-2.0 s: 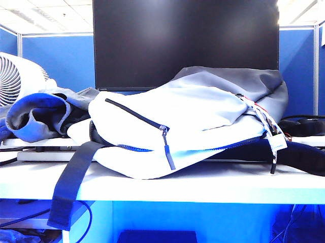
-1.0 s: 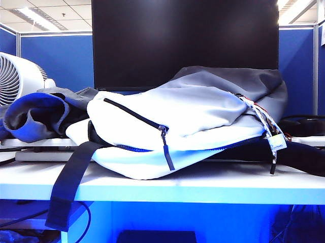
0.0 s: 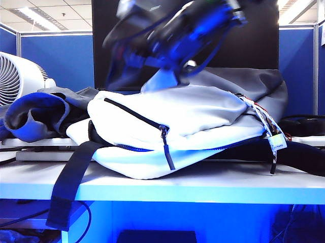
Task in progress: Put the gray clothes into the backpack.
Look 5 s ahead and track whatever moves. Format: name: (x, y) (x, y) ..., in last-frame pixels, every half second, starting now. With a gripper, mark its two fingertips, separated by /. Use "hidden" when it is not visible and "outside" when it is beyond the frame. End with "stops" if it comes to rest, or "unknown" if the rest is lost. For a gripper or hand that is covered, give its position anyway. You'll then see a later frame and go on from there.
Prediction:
white and gray backpack: (181, 124) (181, 123) (178, 111) (178, 107) (178, 106) (180, 103) (180, 103) (181, 102) (182, 101) (184, 99) (187, 99)
gray clothes: (45, 114) (45, 114) (45, 114) (45, 114) (44, 115) (43, 116) (52, 86) (64, 58) (91, 79) (131, 97) (138, 100)
left gripper: outside outside outside outside (50, 91)/(66, 85) (54, 113)/(76, 108) (65, 76)/(76, 72) (83, 44)/(90, 41) (118, 64)/(126, 61) (166, 82)/(173, 78) (166, 71)/(186, 61)
right gripper: (107, 90)/(142, 92) (119, 111)/(137, 120) (151, 41)/(160, 45) (162, 23)/(169, 25) (162, 16)/(169, 18) (168, 1)/(175, 3) (177, 0)/(183, 2) (180, 2)/(186, 3) outside outside outside

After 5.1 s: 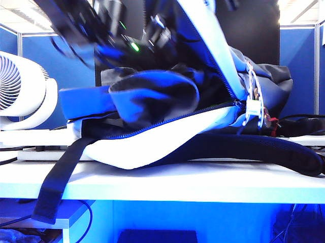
white and gray backpack: (188, 99) (187, 103) (183, 116) stops
gray clothes: (139, 100) (137, 104) (130, 116) stops
left gripper: (165, 68)/(188, 57) (140, 47)/(157, 25) (77, 23)/(100, 7) outside outside outside outside outside outside outside outside

